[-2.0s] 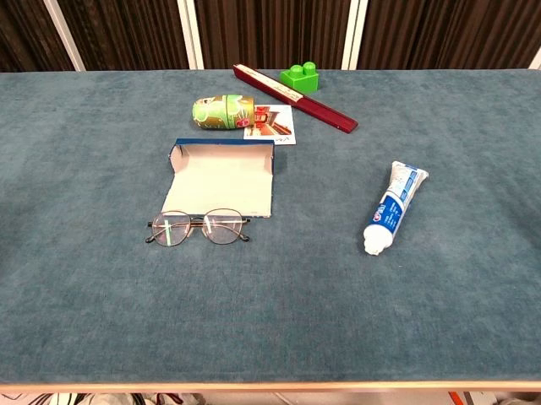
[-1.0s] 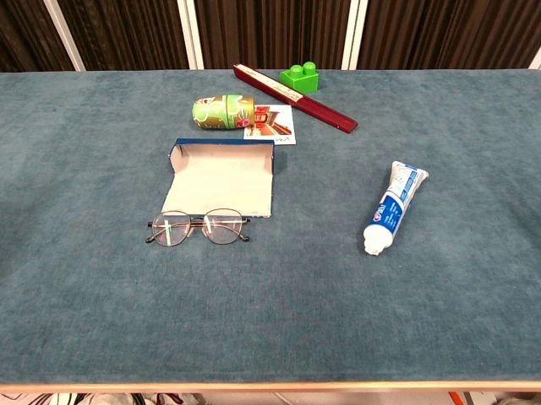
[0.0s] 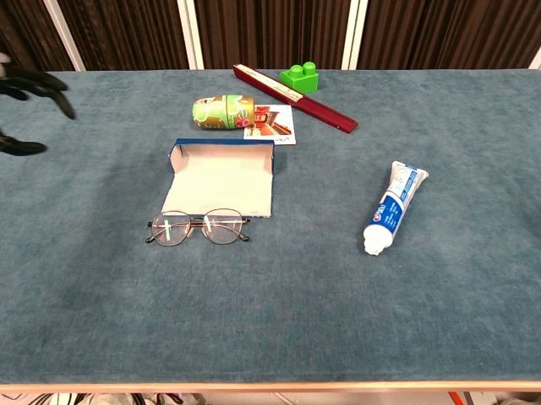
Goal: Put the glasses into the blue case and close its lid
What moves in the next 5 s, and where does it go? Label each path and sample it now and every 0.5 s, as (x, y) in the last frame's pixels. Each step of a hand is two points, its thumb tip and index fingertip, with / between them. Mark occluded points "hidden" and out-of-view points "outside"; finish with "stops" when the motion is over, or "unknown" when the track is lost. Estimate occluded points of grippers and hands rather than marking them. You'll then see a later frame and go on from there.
wire-rimmed glasses: (198, 228) (198, 228) (198, 228) (198, 228) (198, 228) (197, 227) (196, 226) (194, 225) (191, 225) (189, 224) (200, 201)
five-fingered robot hand: (45, 149)/(73, 117) (138, 179)/(155, 159) (172, 207)/(184, 189) (192, 222)/(201, 205) (198, 226)/(204, 212) (199, 222)/(202, 212) (196, 220)/(198, 214) (194, 219)/(195, 214) (194, 220)/(194, 215) (192, 219)/(192, 214) (198, 196)/(198, 193)

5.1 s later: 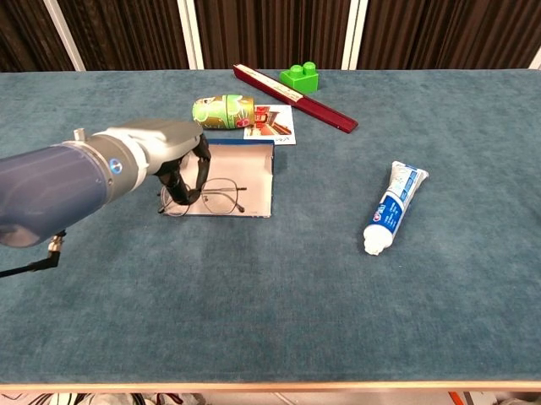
wire-rimmed glasses: (201, 197) (229, 176) (231, 166) (223, 170) (222, 168) (226, 168) stops
five-fingered robot hand: (199, 193)/(199, 190) (225, 174)/(226, 169) (227, 165)/(227, 160) (224, 170)/(226, 164) (221, 169)/(224, 162) (224, 170)/(228, 162) (228, 170)/(234, 152) (220, 153)/(227, 130) (231, 184)/(221, 176) (226, 200)/(211, 196) (222, 206)/(209, 201)

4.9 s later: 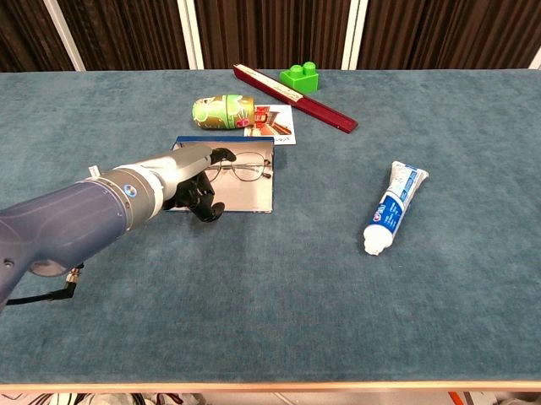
wire-rimmed glasses: (227, 168) (227, 168) (227, 167) (226, 167) (226, 164) (225, 159) (225, 156) stops
five-fingered robot hand: (222, 206)/(209, 202) (221, 205)/(210, 201) (219, 206)/(206, 201) (213, 206)/(201, 202) (212, 205)/(200, 200) (212, 198)/(201, 193) (212, 193)/(201, 188) (214, 190)/(202, 186) (212, 202)/(202, 193) (179, 218)/(195, 152) (193, 223)/(208, 159)

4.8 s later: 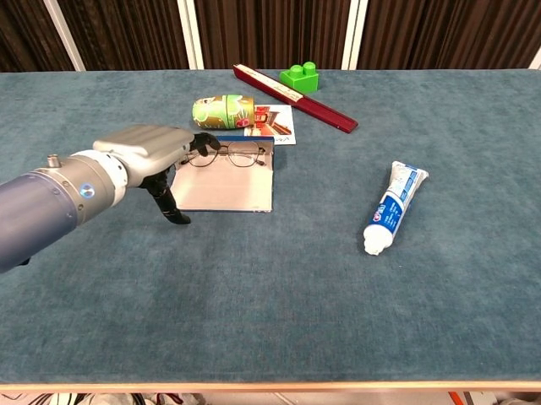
wire-rimmed glasses: (223, 154) (223, 154) (223, 154) (223, 154) (224, 151) (227, 147) (228, 144) (228, 144) (228, 144) (227, 147) (209, 160)
blue glasses case: (221, 175) (221, 175) (221, 175) (221, 173) (222, 170) (225, 158) (227, 151) (227, 151) (227, 151) (225, 152) (204, 163)
five-fingered robot hand: (189, 221)/(205, 155) (199, 227)/(213, 165) (205, 223)/(216, 165) (205, 212)/(227, 161) (207, 210)/(224, 175) (207, 188)/(225, 160) (209, 174)/(223, 154) (212, 172)/(219, 160) (209, 170)/(213, 159) (201, 170)/(204, 161) (168, 172)/(171, 165)

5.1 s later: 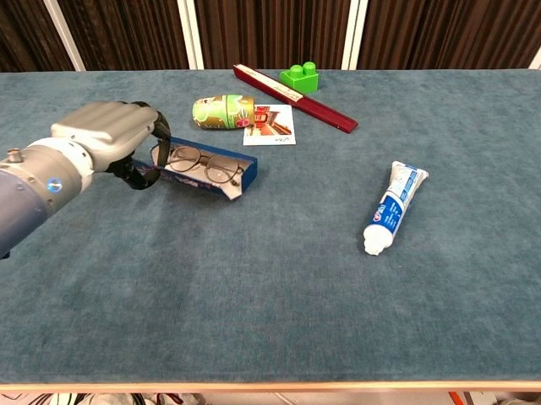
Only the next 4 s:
five-fingered robot hand: (158, 173)/(161, 166) (161, 168)/(166, 157) (176, 158)/(180, 148) (180, 153)/(184, 143) (183, 152)/(187, 142) (186, 151)/(194, 133) (184, 144)/(203, 94) (76, 145)/(102, 72) (11, 146)/(42, 59)

